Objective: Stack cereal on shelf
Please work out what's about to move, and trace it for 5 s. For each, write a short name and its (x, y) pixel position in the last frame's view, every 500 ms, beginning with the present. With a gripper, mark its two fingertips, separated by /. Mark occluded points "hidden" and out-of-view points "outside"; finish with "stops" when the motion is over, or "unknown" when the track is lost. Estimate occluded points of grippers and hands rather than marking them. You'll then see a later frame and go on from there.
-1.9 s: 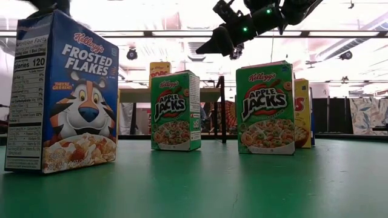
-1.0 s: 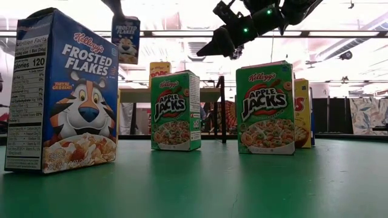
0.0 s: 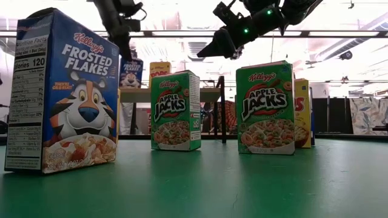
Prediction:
robot's left gripper: (130, 64)/(131, 63) (130, 66)/(131, 65) (123, 56)/(125, 56) (135, 59)/(136, 58) (127, 71)/(127, 72) (129, 70)/(129, 70) (131, 47)/(131, 47) (128, 69)/(129, 70) (128, 84)/(129, 84) (130, 81)/(131, 81) (142, 44)/(142, 43)

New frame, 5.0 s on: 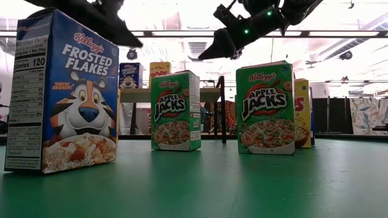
robot's left gripper: (142, 44)/(142, 43) (118, 22)/(116, 21) (114, 24)/(112, 24) (115, 16)/(115, 16) (112, 21)/(112, 21) stops
robot's right gripper: (199, 58)/(199, 58) (193, 47)/(193, 47) (188, 13)/(188, 13) (188, 28)/(188, 28) (173, 49)/(173, 49) (161, 73)/(161, 73) (167, 82)/(167, 82) (168, 83)/(168, 83) (155, 76)/(155, 76) (151, 67)/(151, 67) (146, 76)/(146, 76)

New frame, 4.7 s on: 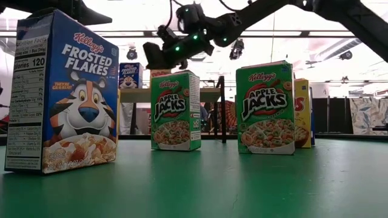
robot's right gripper: (148, 69)/(148, 69) (149, 79)/(149, 79) (151, 88)/(151, 88) (152, 87)/(152, 87) (151, 81)/(151, 81) (151, 79)/(151, 79) (159, 80)/(159, 80) (163, 83)/(163, 83) (155, 69)/(155, 69) (173, 52)/(173, 52) (187, 69)/(187, 69)

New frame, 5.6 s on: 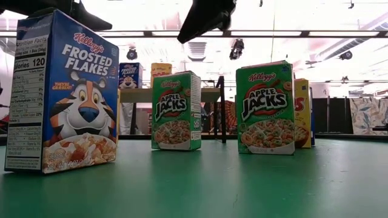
green Apple Jacks box: (176, 111) (176, 111) (176, 111) (177, 111) (178, 92) (181, 60) (193, 52) (195, 55) (197, 59) (196, 72) (196, 75)
robot's left gripper: (112, 27)/(112, 27) (112, 26)/(113, 26) (113, 22)/(113, 21) (113, 22)/(113, 22) (113, 21)/(113, 21) (113, 21)/(113, 21) (113, 21)/(113, 21) (113, 14)/(113, 13) stops
robot's right gripper: (186, 43)/(186, 43) (183, 52)/(188, 57) (182, 79)/(192, 84) (185, 82)/(190, 84) (185, 78)/(188, 80) (184, 23)/(185, 28) (197, 36)/(197, 38) (198, 31)/(199, 32) (199, 45)/(199, 46) (198, 61)/(197, 62) (199, 62)/(198, 63)

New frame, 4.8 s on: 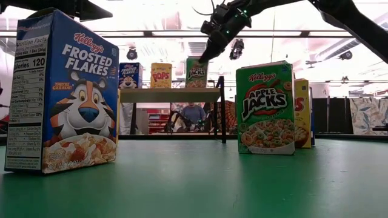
robot's right gripper: (198, 61)/(198, 62) (198, 65)/(198, 66) (196, 65)/(196, 67) (192, 49)/(193, 52) (186, 38)/(186, 41) (195, 80)/(195, 80) (196, 84)/(196, 84) (196, 84)/(196, 84) (196, 84)/(196, 84) (188, 65)/(188, 65) (186, 45)/(186, 45)

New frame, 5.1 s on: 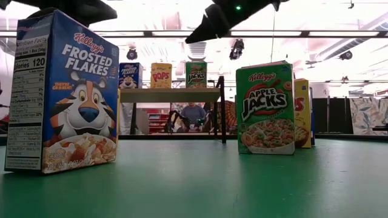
yellow Corn Pops box: (102, 117) (102, 117) (102, 117) (102, 117) (102, 117) (102, 117) (111, 95) (136, 54) (149, 46) (149, 65) (147, 65)
robot's left gripper: (118, 15)/(118, 14) (99, 47)/(100, 44) (93, 72)/(104, 64) (97, 86)/(110, 83) (100, 91)/(111, 90) (101, 92)/(109, 91) (109, 80)/(113, 79) (143, 15)/(138, 11) (155, 31)/(153, 30) (161, 50)/(160, 50) (149, 29)/(147, 26)
robot's right gripper: (187, 42)/(187, 42) (198, 31)/(198, 31) (200, 28)/(200, 28) (201, 31)/(201, 31) stops

